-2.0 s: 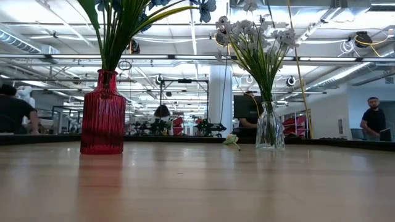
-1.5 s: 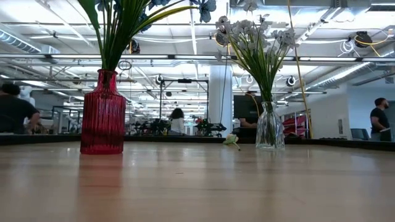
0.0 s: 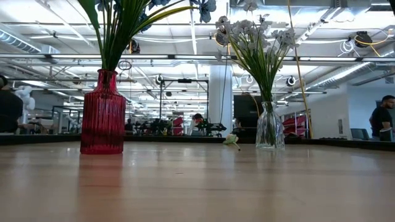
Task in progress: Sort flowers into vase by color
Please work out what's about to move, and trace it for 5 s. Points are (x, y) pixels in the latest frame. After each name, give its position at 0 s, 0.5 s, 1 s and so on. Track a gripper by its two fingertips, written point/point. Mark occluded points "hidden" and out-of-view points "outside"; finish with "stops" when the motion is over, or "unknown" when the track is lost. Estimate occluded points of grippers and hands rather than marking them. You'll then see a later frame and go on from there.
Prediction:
blue flower with green stem: hidden hidden hidden hidden hidden (70, 5) (96, 15) (96, 26) (100, 19) (104, 13) (107, 12)
robot's left gripper: outside outside outside outside outside outside (101, 18)/(101, 18) (105, 26)/(105, 26) outside outside outside
robot's right gripper: outside outside outside outside outside (274, 25)/(274, 25) (272, 35)/(272, 35) (265, 37)/(265, 37) (260, 38)/(260, 38) stops

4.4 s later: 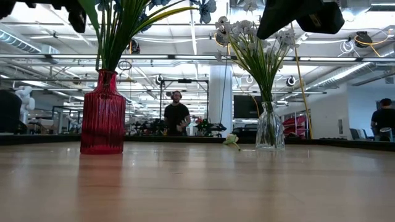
blue flower with green stem: (103, 14) (106, 12) (109, 11) (111, 10) (113, 11) (114, 17) (115, 26) (116, 34) (116, 38) (117, 40) (118, 42)
robot's left gripper: outside outside outside outside outside outside (120, 3)/(120, 3) (126, 22)/(126, 22) (121, 30)/(121, 26) (115, 24)/(111, 9) (103, 18)/(96, 3)
robot's right gripper: (260, 38)/(260, 38) (259, 37)/(259, 37) (258, 36)/(258, 36) (258, 36)/(258, 36) (258, 36)/(258, 36) (257, 36)/(257, 36) (249, 28)/(249, 28) stops

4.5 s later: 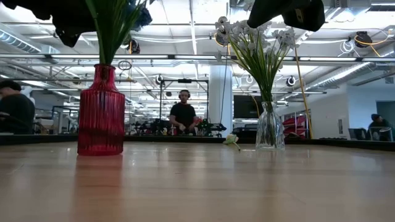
cream white tulip: (232, 141) (232, 141) (232, 141) (232, 141) (232, 141) (232, 141) (232, 141) (232, 141) (216, 145) (229, 148) (250, 150)
robot's left gripper: (115, 24)/(111, 9) (103, 18)/(96, 3) (91, 21)/(84, 10) (79, 29)/(72, 20) (75, 37)/(71, 30) (75, 37)/(70, 30) (71, 40)/(65, 34) stops
robot's right gripper: (250, 26)/(250, 26) (249, 27)/(249, 27) (244, 34)/(244, 34) (267, 56)/(267, 56) (234, 99)/(234, 99) (235, 135)/(238, 136) (229, 139)/(241, 142) (233, 152)/(241, 153) (245, 156)/(246, 156) (386, 103)/(387, 104) (357, 92)/(368, 99)

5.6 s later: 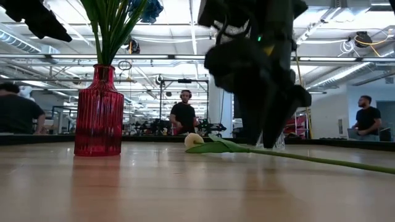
cream white tulip: (250, 150) (254, 147) (322, 90) (342, 62) (334, 52) (332, 41) (331, 37) (332, 38) (328, 35) (317, 28) (306, 20)
robot's left gripper: (72, 40)/(66, 33) (71, 40)/(66, 33) (72, 40)/(66, 34) (72, 40)/(67, 33) (75, 40)/(67, 29) (108, 65)/(107, 56) (112, 66)/(110, 57) (97, 53)/(91, 45) (96, 53)/(94, 51) (96, 54)/(96, 54) (96, 54)/(96, 54)
robot's right gripper: (250, 142)/(265, 146) (265, 156)/(266, 156) outside (358, 60)/(358, 60) (336, 58)/(336, 58) (333, 45)/(333, 45) (333, 42)/(333, 42) (332, 41)/(332, 41) (329, 40)/(329, 40) (320, 34)/(320, 34) (303, 11)/(303, 11)

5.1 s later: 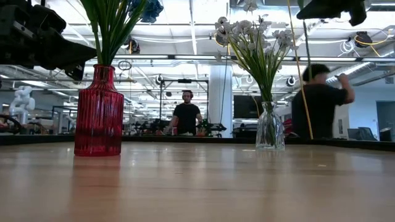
cream white tulip: (304, 18) (277, 8) (286, 16) (282, 31) (272, 49) (270, 64) (273, 69) (273, 73) stops
robot's right gripper: (299, 16)/(299, 16) (270, 5)/(270, 5) (281, 9)/(281, 9) (278, 32)/(278, 32) (265, 53)/(265, 53) (266, 74)/(266, 74) (273, 79)/(273, 80) (267, 81)/(268, 84) (284, 73)/(284, 78) (294, 77)/(293, 82) (296, 73)/(295, 73)

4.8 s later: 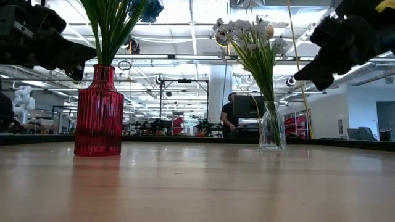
robot's right gripper: (294, 77)/(293, 77) (301, 67)/(301, 67) (308, 63)/(308, 63) (315, 62)/(315, 62) (313, 53)/(313, 53) stops

